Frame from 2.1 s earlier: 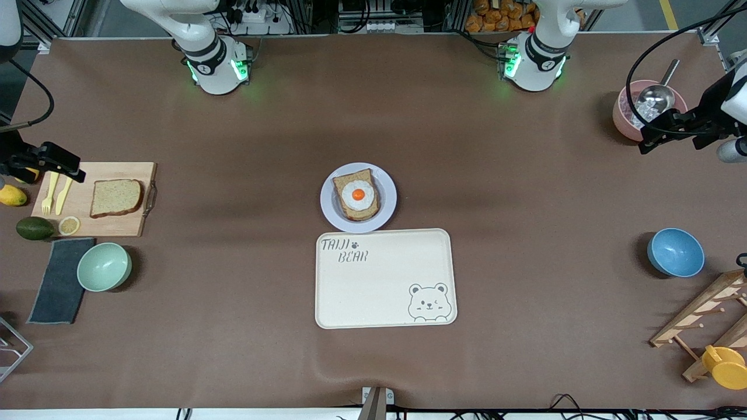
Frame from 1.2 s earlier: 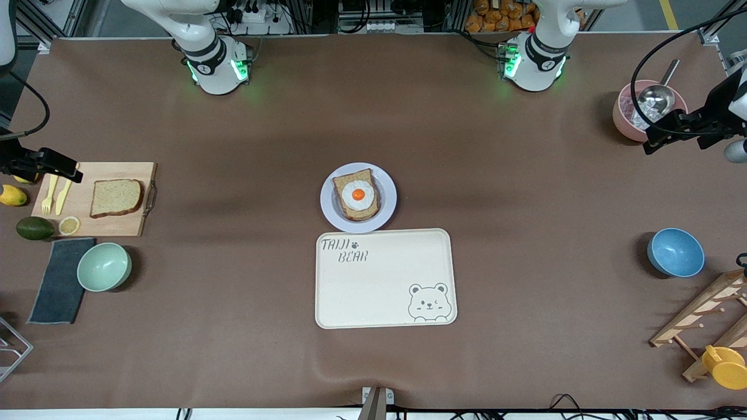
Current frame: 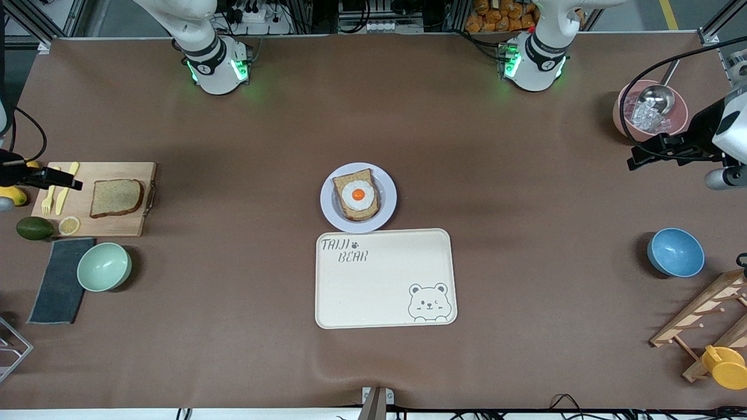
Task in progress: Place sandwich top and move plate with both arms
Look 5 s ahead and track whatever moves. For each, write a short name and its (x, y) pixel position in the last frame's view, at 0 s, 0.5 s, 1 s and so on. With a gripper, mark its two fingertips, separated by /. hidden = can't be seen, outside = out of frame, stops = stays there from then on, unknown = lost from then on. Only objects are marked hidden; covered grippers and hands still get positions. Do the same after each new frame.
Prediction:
plain bread slice: (117, 197) (117, 197) (117, 197) (117, 197) (117, 197) (117, 197) (117, 197) (115, 198) (113, 203) (126, 206) (144, 213)
robot's left gripper: (631, 167)/(675, 162) (628, 172)/(671, 167) (607, 186)/(649, 183) (595, 189)/(637, 186) (593, 189)/(635, 187) (591, 189)/(633, 187) (579, 187)/(621, 187) (580, 188)/(621, 188) (584, 190)/(624, 189) (598, 193)/(637, 190) (597, 193)/(636, 191)
robot's right gripper: (50, 186)/(80, 187) (64, 195)/(89, 195) (72, 203)/(96, 200) (81, 202)/(100, 198) (83, 202)/(99, 199) (89, 202)/(102, 200) (94, 202)/(97, 201) (93, 202)/(95, 202) (84, 207)/(85, 206) (100, 209)/(100, 209) (119, 218)/(119, 217)

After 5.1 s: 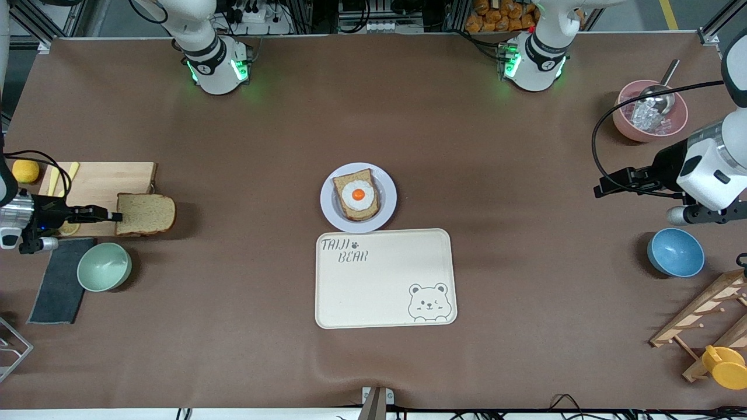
plain bread slice: (146, 213) (180, 222) (219, 228) (262, 228) (308, 213) (341, 199) (351, 191) (358, 186) stops
robot's left gripper: (597, 194)/(635, 191) (592, 194)/(629, 192) (588, 196)/(624, 194) (586, 198)/(622, 195) (582, 199)/(617, 196) (586, 200)/(621, 196) (591, 196)/(626, 192) (593, 195)/(628, 192) (588, 195)/(622, 192) (584, 196)/(618, 193) (579, 201)/(613, 199)
robot's right gripper: (120, 217)/(121, 217) (153, 225)/(153, 224) (195, 230)/(195, 230) (240, 228)/(241, 228) (290, 211)/(291, 211) (322, 201)/(323, 200) (327, 193)/(328, 193) (338, 186)/(339, 186) (341, 185)/(342, 184) (339, 186)/(342, 186) (334, 186)/(346, 186)

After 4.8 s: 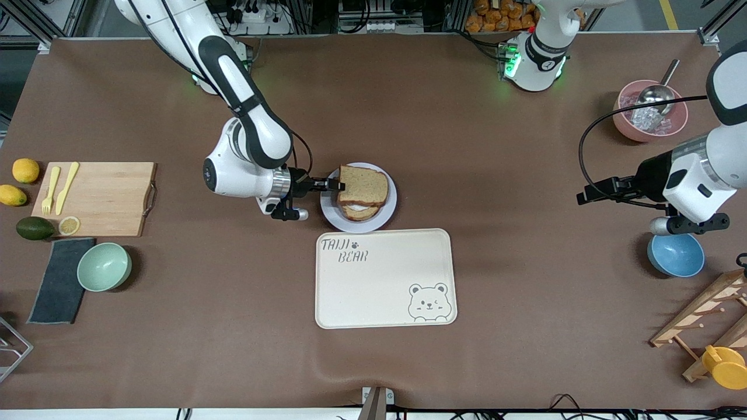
robot's left gripper: (579, 200)/(614, 198) (577, 201)/(611, 198) (567, 205)/(591, 202) (543, 210)/(558, 206) (526, 208)/(533, 209) (490, 205)/(493, 207) (454, 200)/(454, 202) (429, 191)/(431, 192) (417, 188)/(420, 190) (406, 195)/(410, 198) (399, 200)/(403, 203)
robot's right gripper: (335, 186)/(345, 186) (332, 190)/(347, 190) (314, 205)/(330, 206) (286, 212)/(301, 214) (221, 218)/(243, 221) (142, 216)/(171, 214) (65, 185)/(105, 177) (30, 162)/(77, 153) (17, 167)/(68, 160) (27, 168)/(76, 164) (29, 167)/(77, 165)

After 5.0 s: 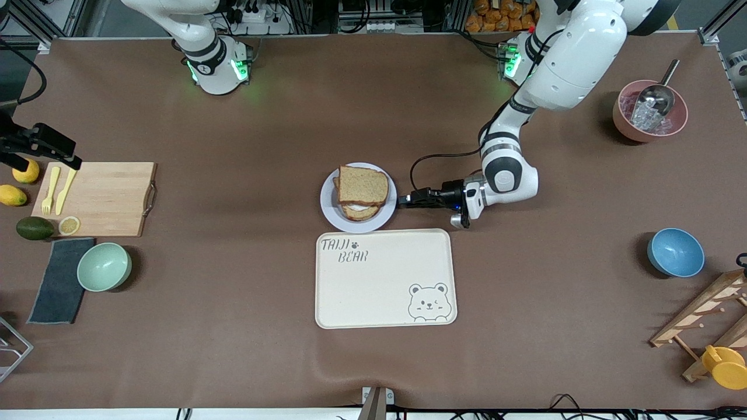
plain bread slice: (363, 187) (363, 187) (363, 187) (360, 195) (360, 200) (356, 205) (363, 217) (384, 237) (417, 253) (421, 263) (418, 266)
round lavender plate: (358, 197) (358, 197) (358, 197) (357, 199) (356, 203) (355, 207) (361, 219) (382, 240) (414, 257) (419, 266) (415, 268)
bread slice with fried egg: (357, 195) (357, 195) (357, 195) (356, 196) (355, 199) (354, 204) (360, 216) (380, 236) (412, 253) (416, 262) (414, 265)
robot's left gripper: (399, 200)/(403, 203) (394, 198)/(397, 200) (390, 198)/(393, 200) (389, 199)/(390, 200) (388, 202)/(388, 202) (387, 205)/(387, 206) (392, 213)/(392, 213) (419, 235)/(420, 236) (451, 251)/(451, 251) (455, 261)/(455, 261) (450, 264)/(450, 264)

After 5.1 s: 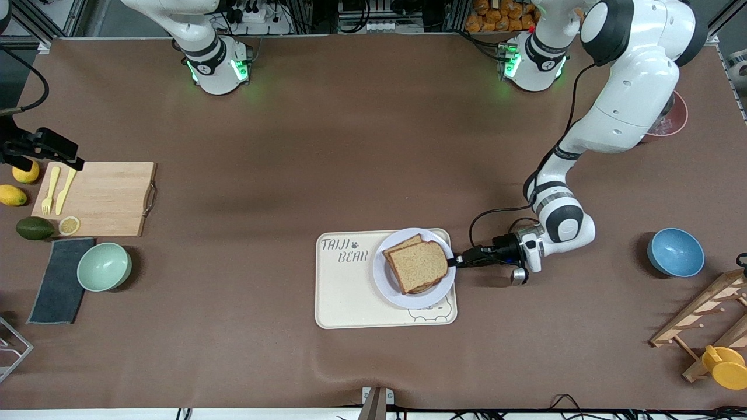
robot's left gripper: (449, 264)/(449, 264) (448, 264)/(449, 267) (454, 261)/(456, 267) (468, 261)/(472, 264) (493, 259)/(506, 258) (527, 244)/(552, 245) (566, 222)/(602, 226) (593, 203)/(636, 207) (623, 185)/(671, 187) (631, 178)/(681, 180) (646, 156)/(699, 156)
robot's right gripper: (33, 167)/(80, 166) (28, 166)/(76, 166) (19, 166)/(68, 166) (23, 171)/(71, 171) (22, 172)/(71, 171) (21, 172)/(70, 171) (22, 172)/(70, 172) (16, 174)/(65, 174) stops

